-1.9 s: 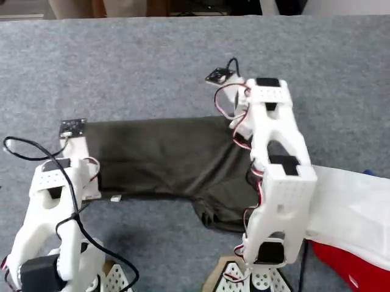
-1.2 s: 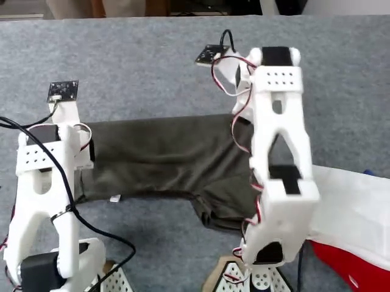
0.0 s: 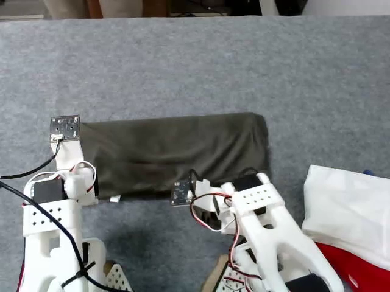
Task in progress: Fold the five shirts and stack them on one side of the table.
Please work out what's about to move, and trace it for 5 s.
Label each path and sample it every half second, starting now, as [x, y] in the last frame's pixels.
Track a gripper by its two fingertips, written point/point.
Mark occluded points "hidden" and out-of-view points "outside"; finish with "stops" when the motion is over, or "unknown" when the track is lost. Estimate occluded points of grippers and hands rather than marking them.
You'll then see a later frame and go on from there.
dark olive shirt: [176, 164] [175, 162] [169, 156] [164, 152] stops
left gripper: [91, 194]/[96, 192] [91, 194]/[96, 192] [91, 194]/[96, 192] [91, 194]/[96, 192] [91, 194]/[96, 192] [91, 194]/[96, 192] [91, 194]/[96, 192] [91, 194]/[96, 192] [91, 192]/[96, 190] [83, 184]/[89, 181] [76, 175]/[91, 171]
right gripper: [209, 227]/[213, 215] [210, 213]/[211, 209] [213, 185]/[215, 180] [208, 148]/[210, 143] [212, 139]/[214, 130] [222, 145]/[225, 135] [228, 132]/[232, 125] [235, 122]/[239, 117] [244, 153]/[248, 150] [252, 160]/[256, 156] [255, 153]/[260, 149]

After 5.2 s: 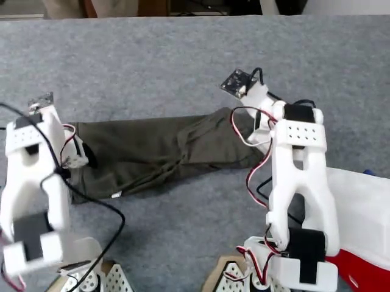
dark olive shirt: [164, 151] [164, 151] [164, 151] [164, 151] [164, 151] [154, 149] [137, 147] [160, 147] [180, 144] [184, 145] [184, 145]
left gripper: [73, 172]/[95, 167] [62, 173]/[80, 168] [68, 173]/[82, 168] [67, 171]/[80, 166] [72, 166]/[81, 163] [64, 156]/[69, 154] [42, 142]/[47, 140] [112, 129]/[117, 129] [182, 132]/[186, 133] [210, 140]/[215, 141] [176, 102]/[188, 103]
right gripper: [255, 150]/[260, 145] [253, 152]/[258, 148] [250, 147]/[255, 143] [249, 146]/[254, 141] [249, 146]/[254, 142] [251, 138]/[256, 134] [254, 125]/[258, 121] [284, 118]/[289, 115] [299, 114]/[304, 111] [301, 114]/[306, 110] [282, 115]/[287, 111]

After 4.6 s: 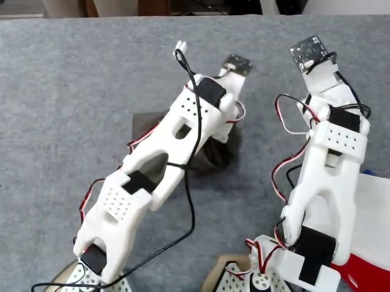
left gripper: [213, 141]/[219, 143] [166, 92]/[180, 93] [76, 117]/[87, 110] [79, 146]/[89, 140] [81, 154]/[91, 149] [82, 156]/[92, 151] [104, 134]/[121, 130] [132, 135]/[150, 135] [140, 132]/[154, 130] [149, 129]/[154, 128] [149, 129]/[154, 128]
right gripper: [301, 114]/[306, 110] [278, 116]/[283, 112] [194, 118]/[199, 114] [190, 133]/[195, 129] [204, 148]/[209, 145] [233, 179]/[238, 176] [240, 145]/[245, 141] [226, 141]/[232, 137] [219, 140]/[226, 136] [214, 151]/[221, 147] [219, 145]/[226, 142]

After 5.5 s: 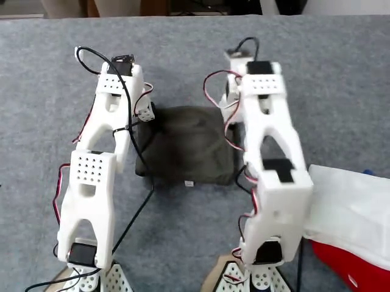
dark olive shirt: [185, 145] [185, 145] [185, 145] [185, 144] [185, 141] [184, 140] [190, 135] [225, 124] [285, 149] [347, 192] [351, 208]
left gripper: [149, 128]/[154, 127] [149, 128]/[154, 127] [149, 128]/[154, 127] [149, 128]/[154, 127] [149, 128]/[154, 127] [149, 127]/[154, 125] [155, 118]/[160, 118] [184, 102]/[190, 102] [252, 128]/[257, 129] [331, 175]/[335, 177] [349, 186]/[357, 187]
right gripper: [230, 128]/[238, 126] [232, 150]/[242, 147] [233, 172]/[246, 169] [213, 173]/[230, 170] [213, 161]/[218, 160] [213, 160]/[218, 160] [219, 157]/[224, 157] [253, 151]/[257, 153] [302, 174]/[306, 177] [354, 212]/[358, 217] [372, 226]/[375, 233]

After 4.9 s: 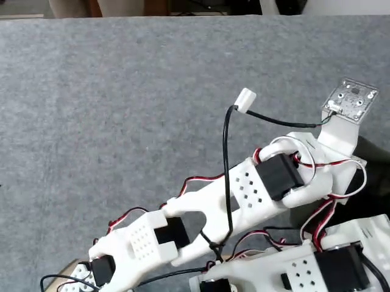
dark olive shirt: [352, 205] [348, 222] stops
left gripper: [349, 184]/[353, 187] [347, 192]/[372, 186] [308, 162]/[331, 153] [164, 94]/[186, 86] [61, 88]/[80, 80] [60, 158]/[73, 151] [77, 205]/[84, 201] [83, 212]/[89, 208] stops
right gripper: [372, 226]/[375, 231] [372, 225]/[378, 240] [358, 217]/[364, 231] [288, 178]/[297, 182] [245, 163]/[254, 162] [239, 180]/[247, 178] [233, 195]/[240, 192] [230, 198]/[237, 196] stops

